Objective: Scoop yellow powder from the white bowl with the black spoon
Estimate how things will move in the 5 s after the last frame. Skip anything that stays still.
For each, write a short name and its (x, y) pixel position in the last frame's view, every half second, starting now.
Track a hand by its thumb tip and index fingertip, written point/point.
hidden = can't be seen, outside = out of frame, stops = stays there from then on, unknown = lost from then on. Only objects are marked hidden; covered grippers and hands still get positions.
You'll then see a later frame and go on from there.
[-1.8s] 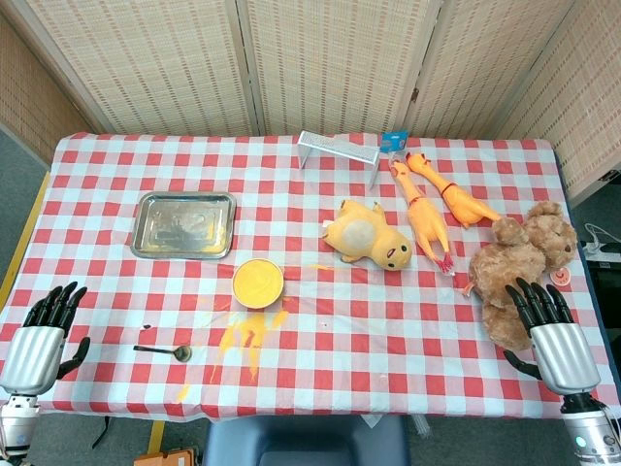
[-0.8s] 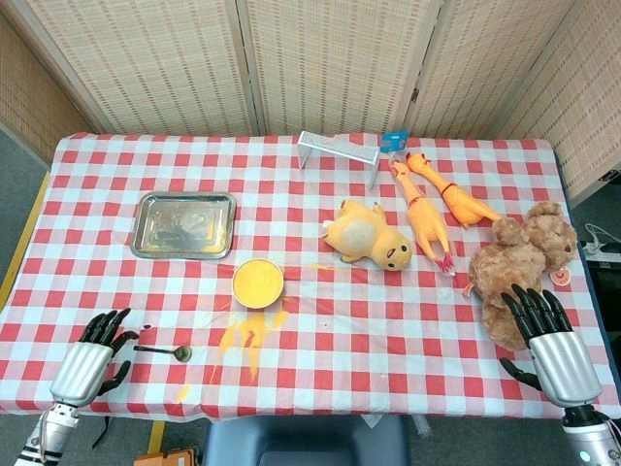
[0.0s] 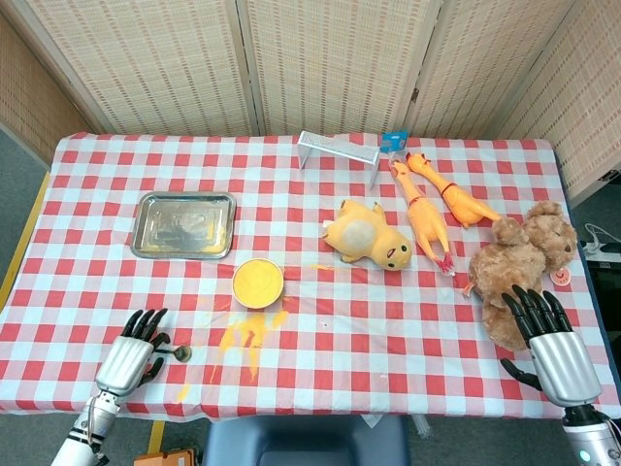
black spoon: (164, 351) (164, 351) (164, 352) (165, 353) (164, 347) (175, 319) (204, 284) (228, 272) (235, 278) (235, 283) (237, 284)
left hand: (161, 359)/(168, 341) (161, 358)/(166, 343) (161, 356)/(164, 346) (163, 354)/(165, 348) (162, 349)/(164, 342) (172, 320)/(174, 313) (200, 285)/(202, 279) (225, 273)/(228, 267) (232, 278)/(235, 271) (232, 283)/(235, 277) (230, 284)/(233, 277)
right hand: (503, 361)/(504, 294) (503, 361)/(504, 294) (503, 360)/(505, 294) (503, 361)/(505, 294) (502, 361)/(504, 295) (505, 361)/(508, 295) (512, 358)/(518, 290) (518, 356)/(527, 288) (521, 358)/(531, 289) stops

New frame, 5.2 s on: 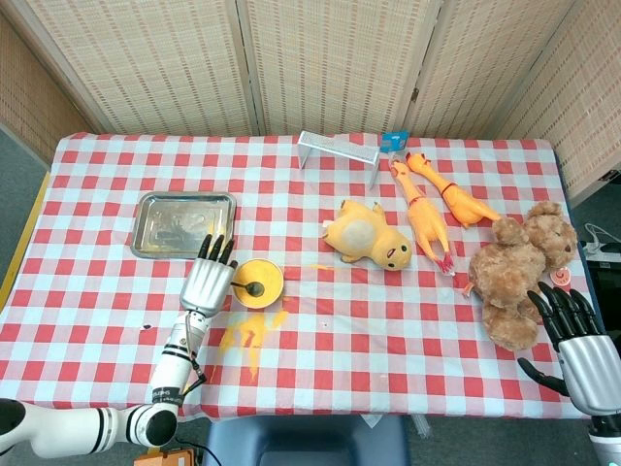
left hand: (228, 283)/(231, 277) (204, 279)/(207, 272) (205, 279)/(208, 273) (207, 289)/(210, 282) (212, 291)/(214, 283) (207, 292)/(210, 285) (204, 292)/(207, 285) (207, 292)/(210, 286) stops

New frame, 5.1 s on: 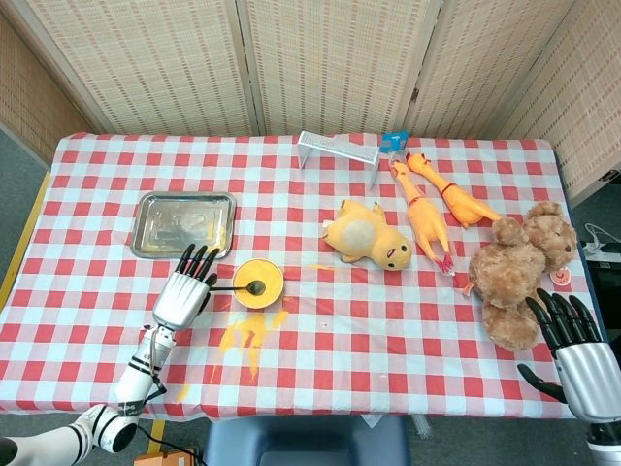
left hand: (210, 291)/(213, 285) (210, 291)/(213, 285) (208, 290)/(210, 283) (208, 289)/(210, 282) (210, 289)/(212, 282) (210, 289)/(213, 282) (210, 289)/(212, 283) (209, 289)/(211, 283) (207, 290)/(209, 284) (207, 287)/(209, 281) (210, 278)/(212, 273)

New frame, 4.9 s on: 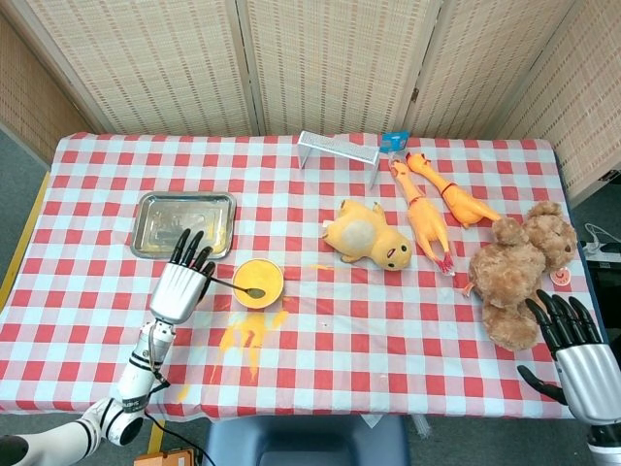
black spoon: (238, 287) (242, 278) (239, 288) (231, 284) (229, 268) (242, 289) (239, 289) (235, 270) (236, 265) (240, 272) (242, 278)
left hand: (209, 280)/(211, 274) (218, 273)/(220, 268) (223, 284)/(226, 279) (215, 280)/(218, 276) (211, 265)/(214, 261) (224, 285)/(227, 280) (224, 284)/(227, 279) (220, 266)/(223, 262) (221, 262)/(224, 257) (224, 270)/(227, 265) (226, 277)/(228, 272)
right hand: (519, 367)/(527, 300) (524, 371)/(534, 303) (525, 377)/(534, 309) (523, 375)/(532, 307) (525, 372)/(535, 304) (523, 375)/(534, 307) (529, 375)/(541, 307) (525, 376)/(536, 308) stops

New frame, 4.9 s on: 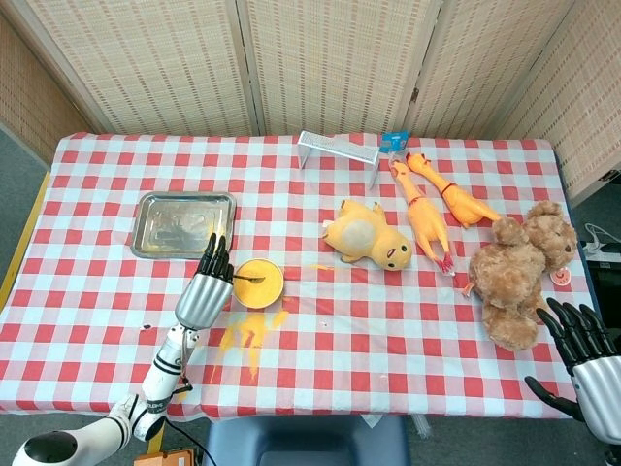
black spoon: (244, 278) (238, 280) (234, 265) (240, 270) (243, 276) (238, 288) (240, 290) (235, 276) (232, 273) (216, 262) (195, 230)
left hand: (227, 277)/(230, 272) (221, 277)/(224, 272) (218, 262)/(221, 257) (224, 271)/(227, 266) (227, 279)/(230, 274) (223, 286)/(226, 281) (225, 286)/(228, 281) (222, 274)/(225, 269) (209, 270)/(212, 265) (183, 260)/(186, 256) (163, 229)/(166, 223)

